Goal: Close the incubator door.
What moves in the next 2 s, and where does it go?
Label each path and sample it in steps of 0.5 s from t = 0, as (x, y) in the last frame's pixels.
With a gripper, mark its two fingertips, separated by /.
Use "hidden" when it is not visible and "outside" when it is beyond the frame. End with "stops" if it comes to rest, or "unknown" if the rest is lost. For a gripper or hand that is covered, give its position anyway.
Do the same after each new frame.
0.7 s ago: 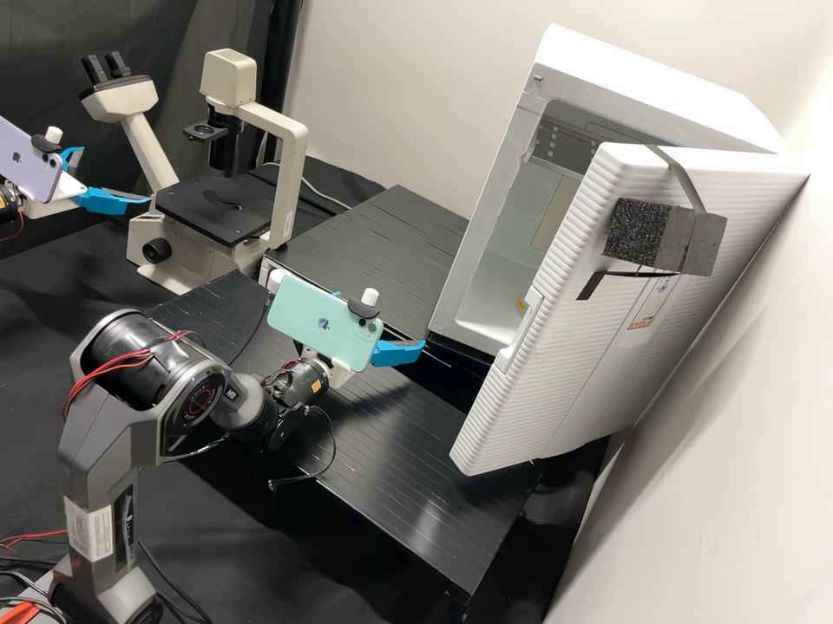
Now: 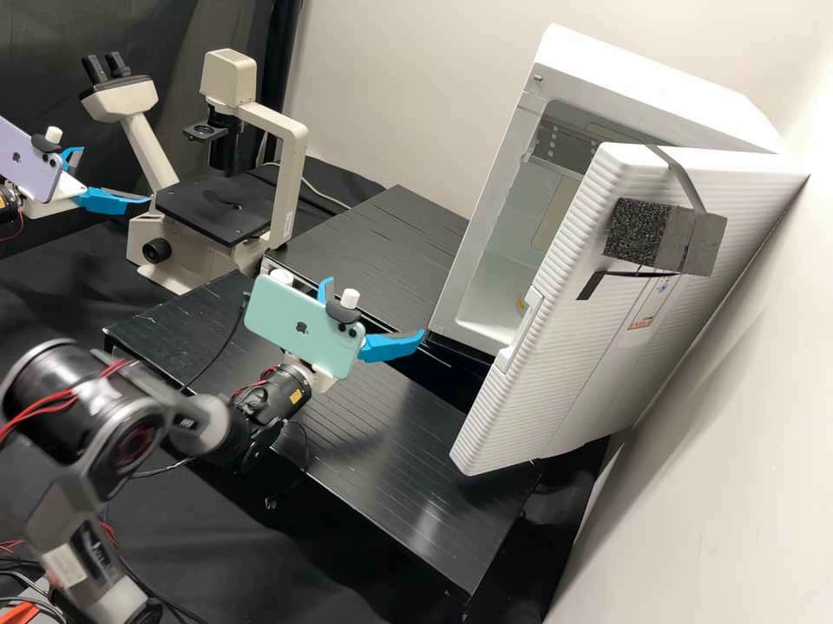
right gripper: (426, 330)/(332, 277) (472, 356)/(376, 274) (511, 402)/(421, 299) (523, 440)/(447, 335) (518, 430)/(442, 328)

